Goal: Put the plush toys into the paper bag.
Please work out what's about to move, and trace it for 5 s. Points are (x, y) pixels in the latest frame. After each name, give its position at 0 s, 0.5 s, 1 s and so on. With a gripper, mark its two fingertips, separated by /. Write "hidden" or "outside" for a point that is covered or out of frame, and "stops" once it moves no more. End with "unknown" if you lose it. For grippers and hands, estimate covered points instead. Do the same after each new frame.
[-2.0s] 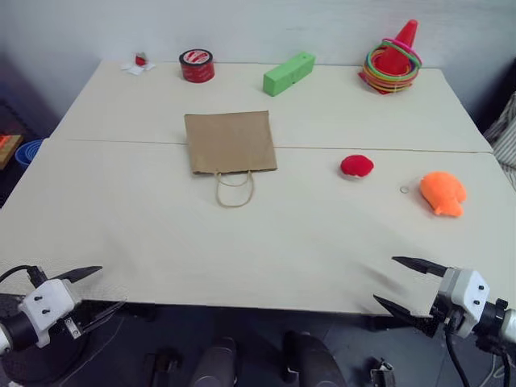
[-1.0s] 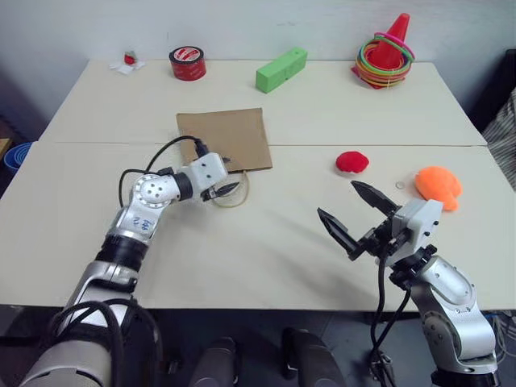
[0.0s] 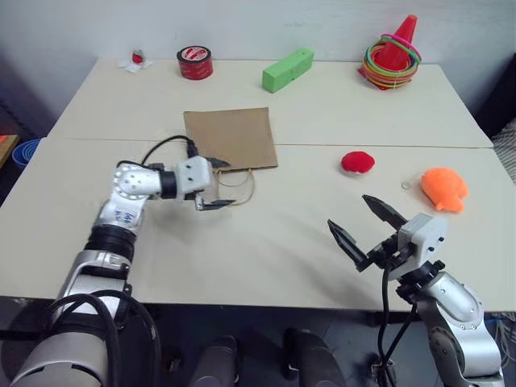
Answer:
brown paper bag: (231, 140) (227, 140) (248, 163) (270, 185) (274, 190) (268, 187) (267, 192) (272, 191) (260, 182) (262, 187) (260, 187)
orange plush toy: (444, 189) (439, 187) (436, 185) (433, 183) (434, 183) (433, 185) (431, 185) (440, 189) (429, 183) (433, 184) (410, 176)
red plush toy: (357, 162) (353, 162) (351, 161) (348, 160) (348, 160) (349, 162) (347, 160) (355, 164) (345, 160) (351, 161) (351, 161)
left gripper: (231, 164)/(236, 201) (236, 182)/(238, 185) (268, 170)/(269, 175) (299, 159)/(301, 164) (299, 149)/(300, 153) (279, 121)/(281, 126) (289, 149)/(290, 154) (283, 146)/(285, 151) (269, 120)/(271, 126) (261, 127)/(263, 132) (260, 128)/(261, 134)
right gripper: (362, 195)/(327, 219) (381, 195)/(344, 220) (336, 196)/(312, 212) (291, 197)/(279, 203) (287, 197)/(278, 204) (284, 208)/(276, 211) (272, 215)/(264, 221) (372, 223)/(339, 246) (473, 226)/(426, 235) (442, 182)/(419, 185) (419, 174)/(406, 181)

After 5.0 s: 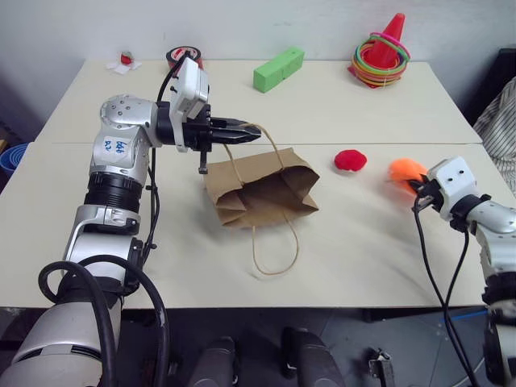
brown paper bag: (260, 187) (262, 186) (240, 181) (217, 176) (206, 177) (213, 179) (231, 181) (222, 190) (222, 192) (221, 191) (216, 189)
orange plush toy: (410, 176) (276, 200) (252, 196) (228, 192) (224, 188) (232, 192) (241, 193) (228, 201) stops
red plush toy: (351, 161) (351, 161) (346, 160) (342, 159) (339, 157) (339, 156) (354, 160) (343, 157) (303, 176) (254, 199) (237, 181)
left gripper: (260, 128)/(261, 134) (271, 132)/(272, 138) (271, 118)/(272, 124) (270, 104)/(271, 110) (270, 103)/(271, 109) (249, 108)/(250, 114) (238, 121)/(239, 127) (235, 119)/(236, 124) (237, 123)/(238, 129) (239, 127)/(241, 133) (243, 128)/(244, 134)
right gripper: (419, 174)/(406, 181) (286, 198)/(281, 210) (259, 193)/(252, 205) (233, 188)/(222, 200) (223, 186)/(210, 199) (239, 167)/(223, 200) (344, 197)/(318, 224) (353, 153)/(329, 165) (311, 173)/(295, 187) (261, 198)/(253, 210) (243, 177)/(236, 189)

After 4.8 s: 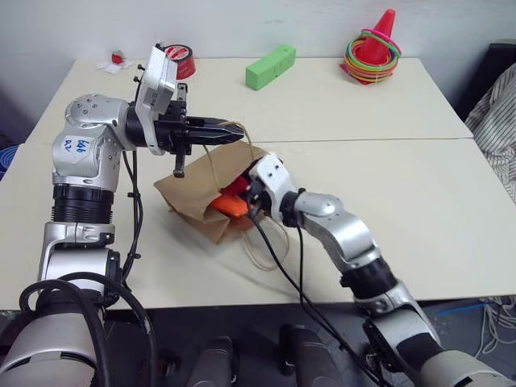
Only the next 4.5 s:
brown paper bag: (220, 191) (210, 186) (214, 189) (214, 189) (232, 188) (269, 185) (285, 185) (286, 186) (286, 184) (285, 181)
orange plush toy: (230, 205) (225, 195) (231, 198) (227, 200) (240, 201) (269, 193) (282, 191) (284, 193) hidden hidden
red plush toy: (237, 185) (236, 175) (238, 182) (236, 185) (253, 185) (276, 180) (288, 180) (290, 181) hidden hidden
left gripper: (244, 129)/(244, 135) (243, 127)/(244, 133) (243, 124)/(244, 130) (243, 124)/(244, 130) (244, 127)/(244, 132) (252, 106)/(254, 118) (231, 107)/(237, 135) (221, 153)/(228, 191) (234, 180)/(245, 211) (249, 179)/(267, 198)
right gripper: (244, 181)/(239, 193) (240, 170)/(231, 182) (272, 187)/(254, 210) (271, 226)/(260, 239) (282, 210)/(279, 214) (321, 168)/(318, 170) (354, 160)/(353, 167) (342, 203)/(341, 211) (306, 222)/(303, 228) (272, 215)/(270, 218)

